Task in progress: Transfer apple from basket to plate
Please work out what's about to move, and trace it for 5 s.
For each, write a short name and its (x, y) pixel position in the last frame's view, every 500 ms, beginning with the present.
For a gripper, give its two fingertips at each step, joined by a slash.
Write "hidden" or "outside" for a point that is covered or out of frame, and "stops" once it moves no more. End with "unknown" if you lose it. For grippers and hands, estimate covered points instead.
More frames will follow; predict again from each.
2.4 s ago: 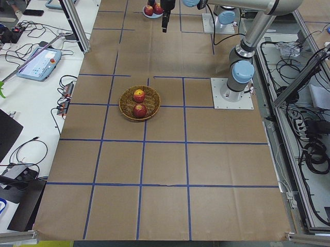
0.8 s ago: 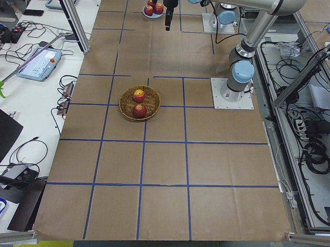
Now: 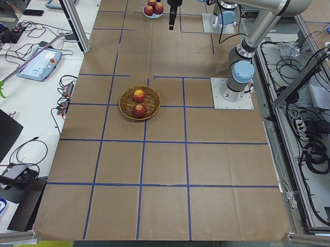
red-yellow apple: (139, 96) (139, 96) (139, 96) (139, 96) (139, 96) (139, 94) (140, 91) (141, 64) (146, 51) (148, 48) (148, 48)
robot's left gripper: (171, 30)/(173, 20) (162, 46)/(163, 35) (144, 73)/(148, 62) (133, 94)/(137, 83) (133, 99)/(138, 89) (137, 102)/(141, 92) (138, 97)/(140, 91) (138, 69)/(139, 64) (145, 55)/(146, 51) (146, 52)/(147, 48) (148, 52)/(149, 47)

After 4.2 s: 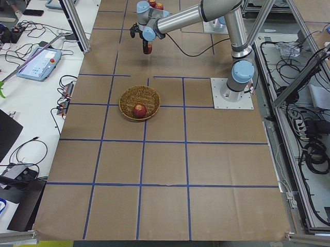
robot's left gripper: (146, 54)/(147, 49) (147, 51)/(147, 47) (148, 52)/(149, 45) (145, 44)/(146, 36) (149, 34)/(151, 25) (161, 31)/(162, 21) (160, 34)/(161, 24) stops
robot's right gripper: outside outside outside outside outside outside (158, 6)/outside (153, 23)/(155, 15) (152, 39)/(154, 31) (151, 48)/(153, 40) (150, 53)/(152, 45)

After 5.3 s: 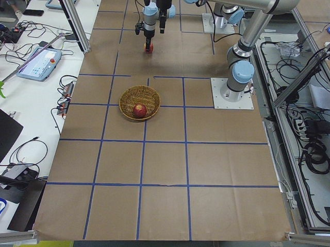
red-yellow apple: (148, 47) (147, 34) (145, 21) (144, 15) hidden hidden hidden hidden hidden hidden hidden
robot's right gripper: (151, 54)/(153, 46) (149, 50)/(150, 45) (148, 32)/(149, 27) (147, 7)/(148, 3) outside (157, 1)/outside (157, 5)/(157, 2) (157, 6)/(157, 3) (156, 4)/outside outside outside

